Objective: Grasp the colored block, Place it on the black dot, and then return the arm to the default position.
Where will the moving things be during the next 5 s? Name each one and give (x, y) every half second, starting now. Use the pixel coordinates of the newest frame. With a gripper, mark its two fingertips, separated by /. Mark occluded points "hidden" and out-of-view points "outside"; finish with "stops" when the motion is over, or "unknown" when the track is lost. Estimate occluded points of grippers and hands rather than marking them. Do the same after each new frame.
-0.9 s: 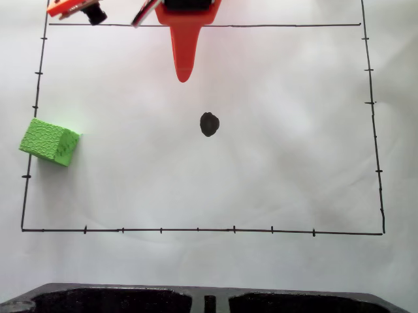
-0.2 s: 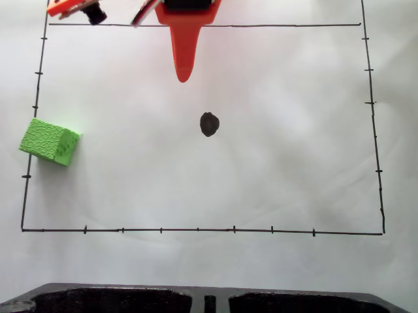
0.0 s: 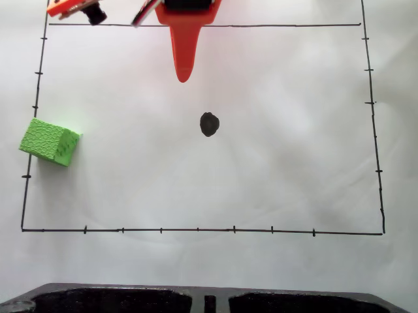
green foam cube: (50, 142) (50, 142) (50, 142) (50, 142) (50, 142) (50, 142) (50, 142) (50, 142) (50, 142) (52, 136) (48, 129)
gripper: (183, 87)/(183, 87) (179, 87)/(179, 87) (163, 85)/(163, 85) (99, 60)/(99, 62) (18, 66)/(11, 80) (40, 73)/(15, 117) (46, 98)/(18, 149) (59, 111)/(34, 165) (64, 126)/(41, 180) (66, 125)/(53, 154) (66, 115)/(54, 142)

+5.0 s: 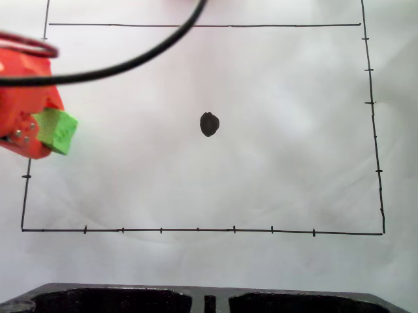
green foam cube: (48, 129) (125, 124) hidden hidden hidden (204, 123) stops
gripper: (66, 115)/(54, 142) (137, 107)/(131, 136) (204, 97)/(205, 126) (203, 87)/(205, 115) (202, 90)/(204, 129) (204, 70)/(214, 139) (174, 35)/(190, 93) (157, 21)/(157, 21) (171, 49)/(171, 49) (171, 80)/(171, 80) (179, 86)/(179, 86)

